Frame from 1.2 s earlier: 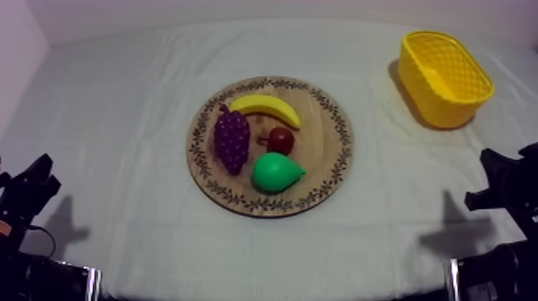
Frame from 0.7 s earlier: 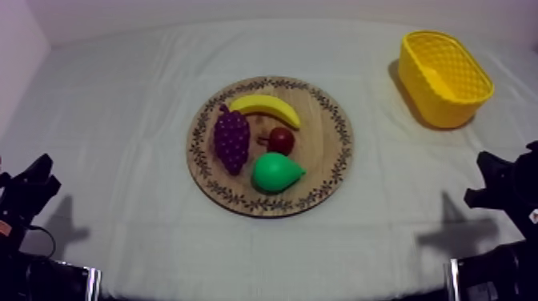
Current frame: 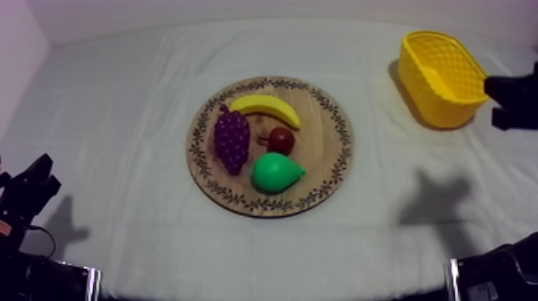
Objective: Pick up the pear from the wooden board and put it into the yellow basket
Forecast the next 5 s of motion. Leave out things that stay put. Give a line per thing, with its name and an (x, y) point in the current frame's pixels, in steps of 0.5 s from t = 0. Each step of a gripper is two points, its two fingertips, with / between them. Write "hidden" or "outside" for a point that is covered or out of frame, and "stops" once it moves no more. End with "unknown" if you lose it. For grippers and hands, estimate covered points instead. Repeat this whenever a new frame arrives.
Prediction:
green pear: (276, 172) (276, 172) (276, 172) (276, 172) (276, 172) (276, 172) (276, 172) (277, 164) (316, 80) (371, 51) (429, 41)
robot's right gripper: (488, 84)/(488, 84) (437, 46)/(438, 45) (383, 93)/(393, 73) (352, 139)/(364, 91) (320, 164)/(328, 115) (290, 174)/(298, 129) (278, 179)/(286, 141) (281, 175)/(286, 146) (313, 95)/(324, 71) (389, 7)/outside (442, 26)/(466, 27)

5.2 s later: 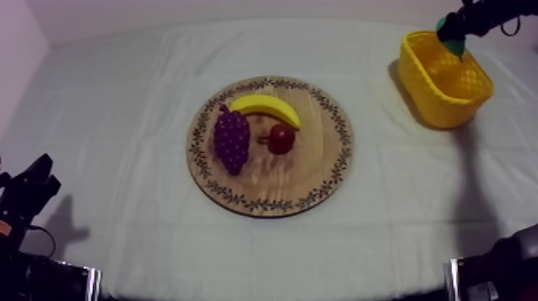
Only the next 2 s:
green pear: (451, 37) (442, 74) (434, 92) (436, 96) (437, 97)
robot's right gripper: (438, 38)/(464, 38) (457, 36)/(486, 38) (491, 48)/(497, 48) (483, 125)/(485, 125) (477, 159)/(478, 159)

